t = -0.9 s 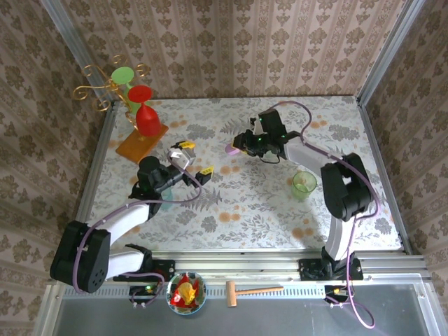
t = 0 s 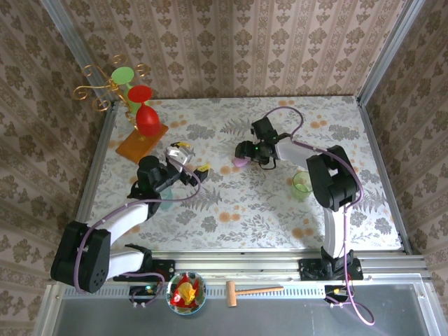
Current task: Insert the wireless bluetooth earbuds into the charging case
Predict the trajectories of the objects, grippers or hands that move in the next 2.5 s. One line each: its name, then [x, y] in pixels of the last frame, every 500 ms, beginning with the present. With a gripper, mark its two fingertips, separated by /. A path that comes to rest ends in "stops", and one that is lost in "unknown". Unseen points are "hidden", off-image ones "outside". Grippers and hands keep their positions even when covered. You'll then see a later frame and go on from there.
robot's left gripper: [189, 146]/[208, 164] [146, 142]/[172, 148] [126, 160]/[151, 161] [127, 160]/[151, 160] [135, 161]/[159, 161] [134, 159]/[158, 159]
robot's right gripper: [239, 154]/[253, 158] [273, 138]/[298, 138] [305, 150]/[331, 151] [302, 152]/[327, 154] stops

